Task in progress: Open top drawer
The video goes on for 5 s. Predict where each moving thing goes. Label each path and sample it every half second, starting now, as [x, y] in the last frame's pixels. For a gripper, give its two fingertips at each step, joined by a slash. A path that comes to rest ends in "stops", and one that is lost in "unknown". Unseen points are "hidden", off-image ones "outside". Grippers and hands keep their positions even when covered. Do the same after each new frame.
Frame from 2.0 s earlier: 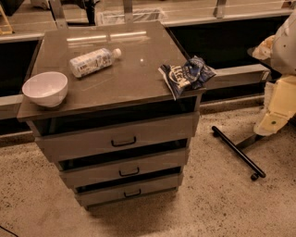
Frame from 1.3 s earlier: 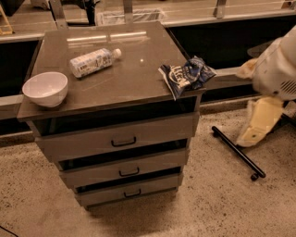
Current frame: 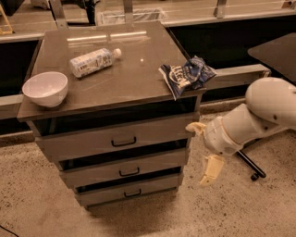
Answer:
grey drawer with black handle: [117, 126] [117, 126] [117, 126] [117, 126] [117, 126] [117, 126] [117, 126] [117, 131] [118, 136] [119, 140] [120, 145]
robot gripper with yellow fingers: [186, 128]/[202, 185] [174, 123]/[189, 175] [169, 112]/[179, 164] [166, 106]/[174, 156] [162, 105]/[169, 152] [164, 107]/[170, 149] [166, 111]/[169, 145] [167, 119]/[169, 138] [167, 123]/[173, 144] [167, 125]/[178, 157] [167, 127]/[183, 169]

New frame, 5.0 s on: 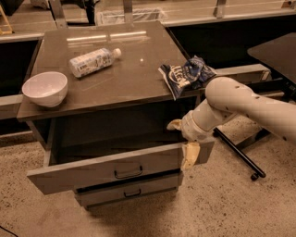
grey drawer with black handle: [120, 145] [120, 145] [120, 145] [121, 152] [122, 156] [122, 157] [122, 156] [122, 156] [122, 156] [122, 157] [123, 160]
robot gripper with yellow fingers: [167, 127]/[183, 169] [167, 126]/[183, 173] [166, 137]/[180, 179] [167, 151]/[174, 174] [168, 153]/[173, 168] [169, 144]/[174, 156] [167, 125]/[171, 136] [167, 133]/[169, 136] [165, 146]/[168, 150] [164, 157]/[167, 161] [162, 166]/[166, 169]

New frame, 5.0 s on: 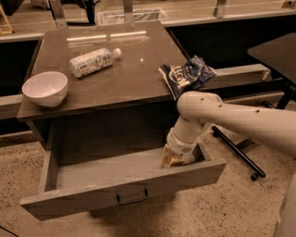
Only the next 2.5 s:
grey drawer with black handle: [123, 160] [123, 161] [123, 164] [124, 168] stops
robot gripper with yellow fingers: [162, 166]/[166, 169] [163, 169]/[166, 172] [164, 174]/[167, 177] [165, 180]/[168, 183] [166, 183]/[169, 187] [174, 166]/[177, 170]

